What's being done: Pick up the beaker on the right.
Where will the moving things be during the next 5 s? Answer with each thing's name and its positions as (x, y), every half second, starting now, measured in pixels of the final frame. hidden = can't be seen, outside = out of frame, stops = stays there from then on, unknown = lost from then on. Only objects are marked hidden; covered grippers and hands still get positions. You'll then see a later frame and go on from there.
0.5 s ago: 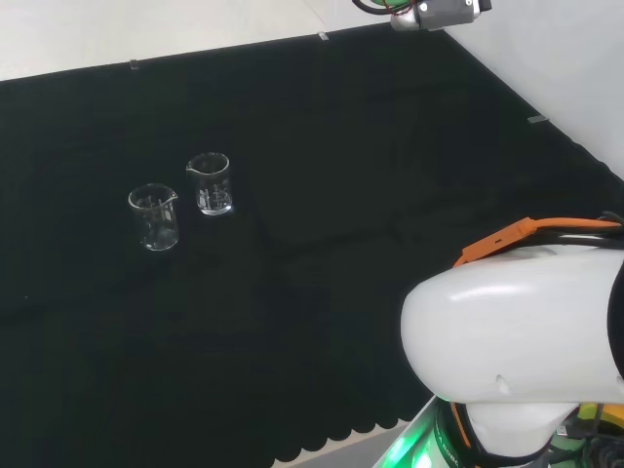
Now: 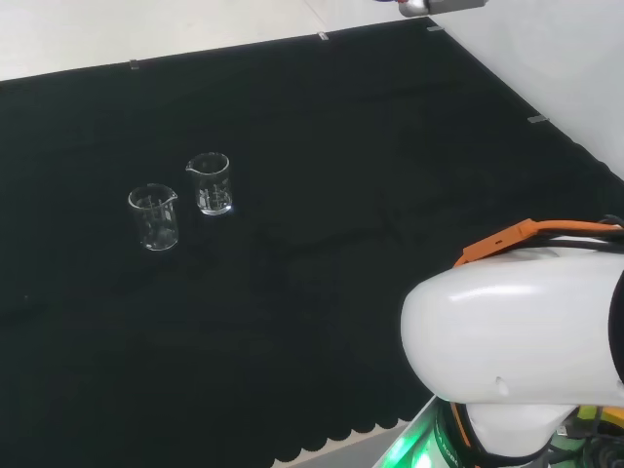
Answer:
robot's hand: outside outside outside outside (309, 19) (294, 43) (273, 86) (251, 113) (237, 132) (231, 141) (224, 162)

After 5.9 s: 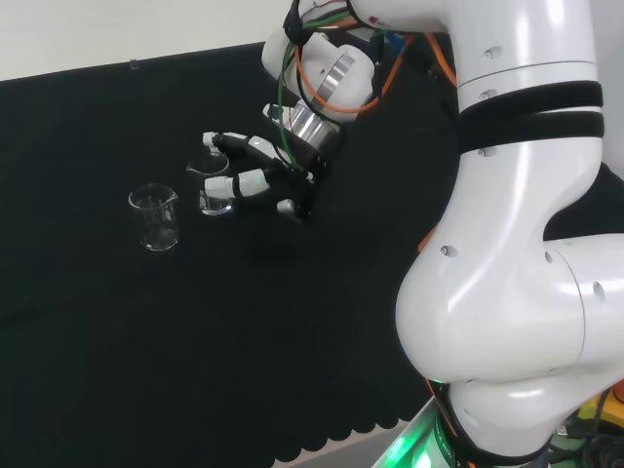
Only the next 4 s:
clear glass beaker with liquid: (212, 183) (212, 183) (212, 183) (211, 184) (209, 185) (208, 188) (209, 187) (216, 170) (221, 156)
robot's hand: (211, 165) (206, 168) (201, 171) (195, 170) (193, 171) (187, 177) (190, 182) (194, 159) (198, 148)

